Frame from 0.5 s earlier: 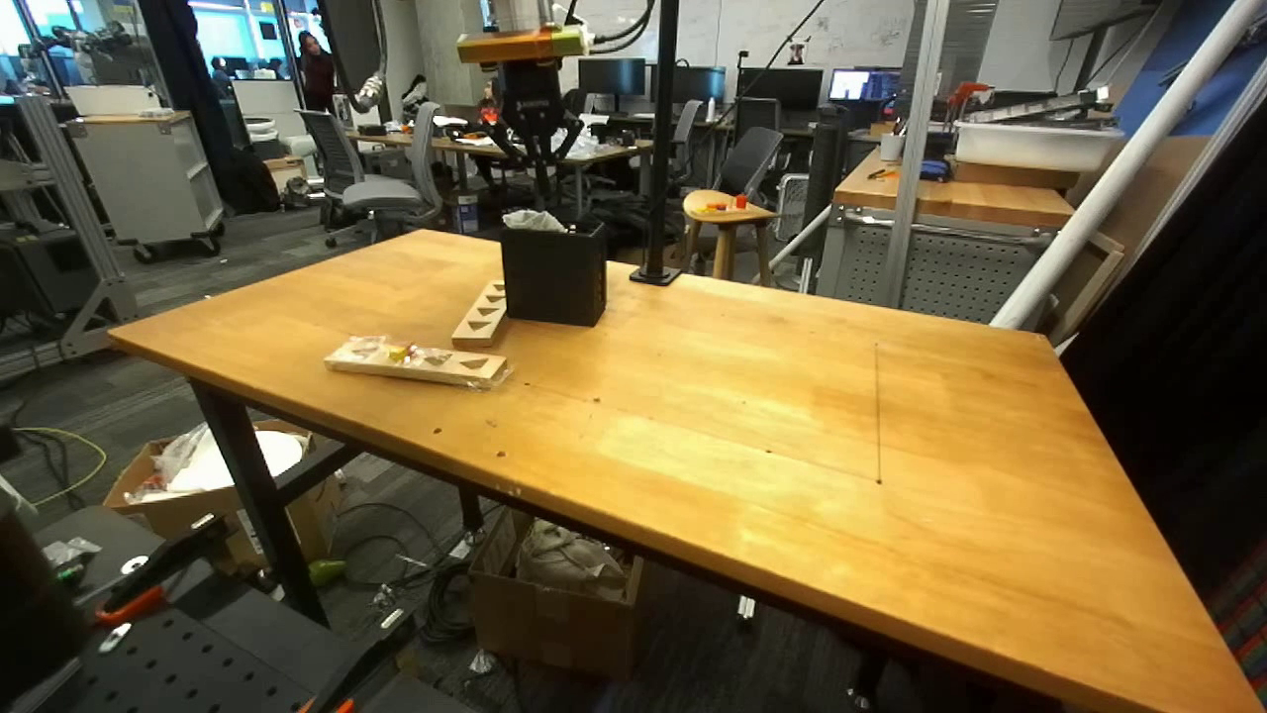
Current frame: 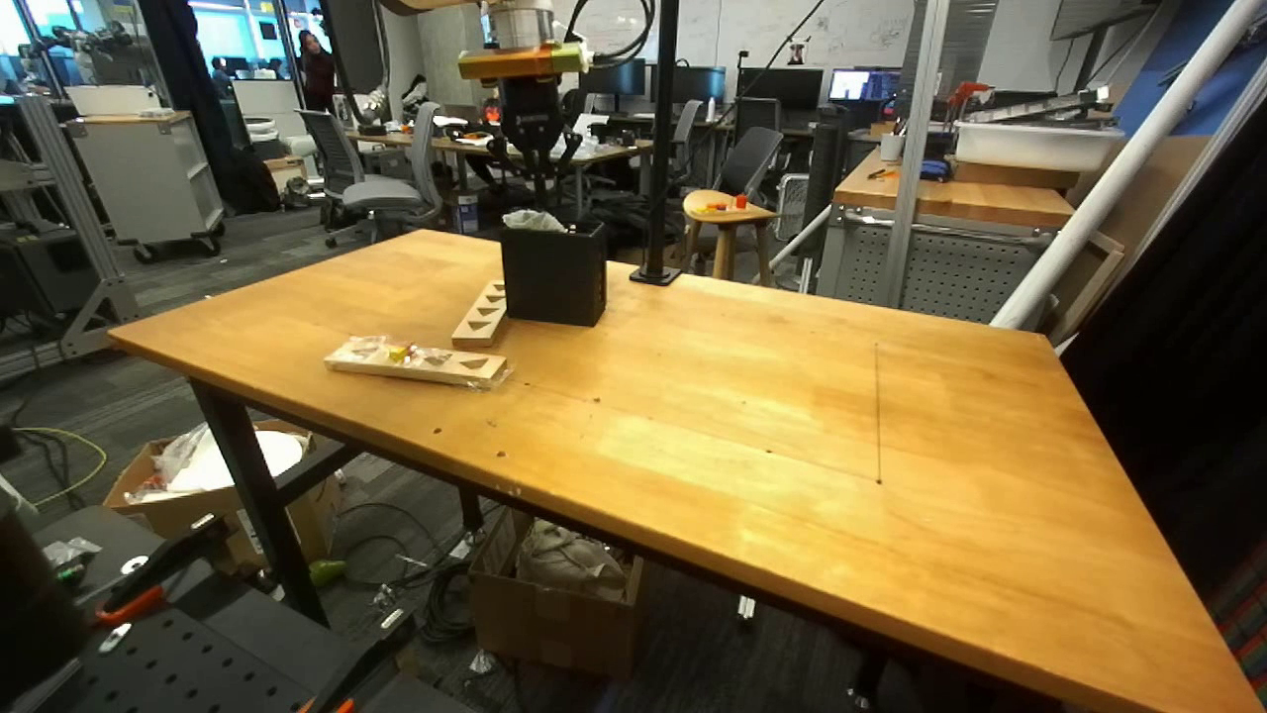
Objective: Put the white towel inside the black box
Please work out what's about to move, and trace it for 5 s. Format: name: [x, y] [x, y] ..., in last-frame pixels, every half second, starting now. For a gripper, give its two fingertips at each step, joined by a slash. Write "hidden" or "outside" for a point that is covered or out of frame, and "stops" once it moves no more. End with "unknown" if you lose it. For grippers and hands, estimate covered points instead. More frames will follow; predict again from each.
gripper: [547, 209]/[546, 209] [550, 222]/[549, 222] [552, 238]/[552, 238] [555, 251]/[554, 251] [554, 264]/[553, 264] [553, 279]/[553, 278] [552, 276]/[552, 276] [546, 216]/[545, 216] [514, 183]/[514, 183] [508, 192]/[507, 192] [512, 208]/[512, 208]

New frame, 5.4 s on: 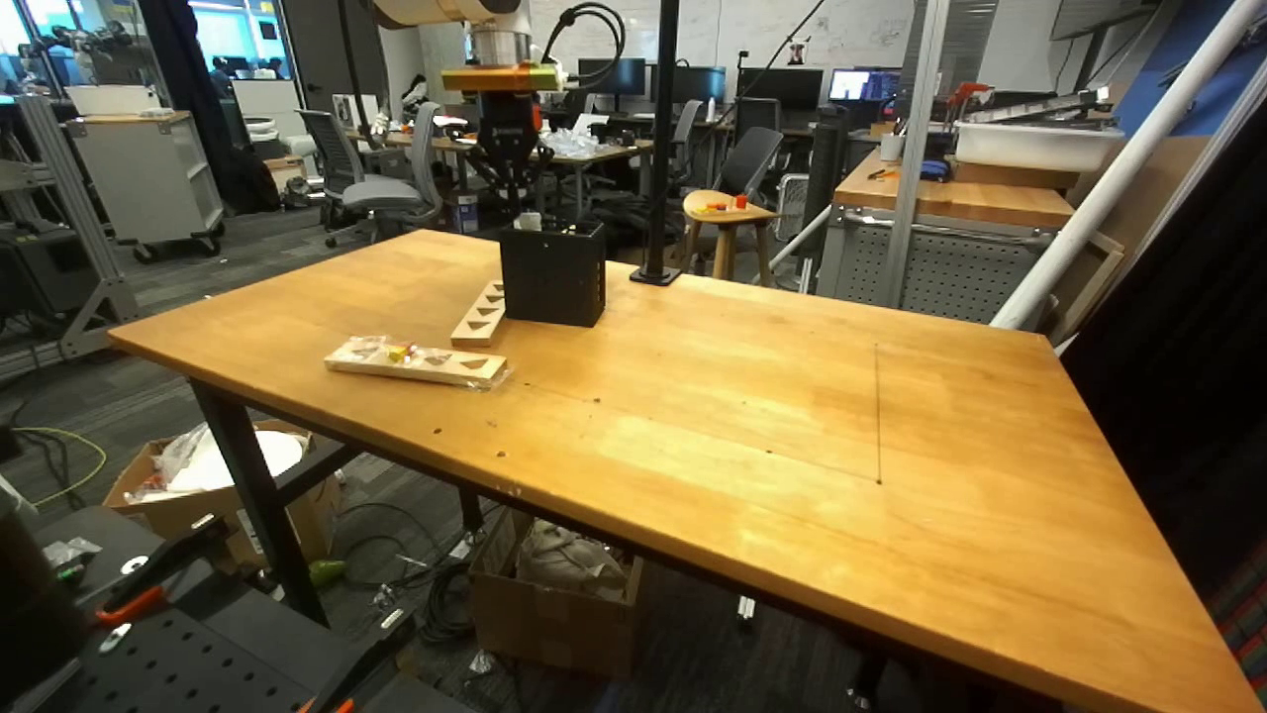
gripper: [519, 217]/[518, 217] [526, 222]/[525, 222] [531, 231]/[530, 231] [536, 241]/[536, 241] [537, 254]/[537, 254] [532, 269]/[531, 269] [520, 289]/[519, 289] [522, 277]/[522, 277] [538, 192]/[537, 192] [544, 139]/[523, 138] [543, 143]/[522, 142]

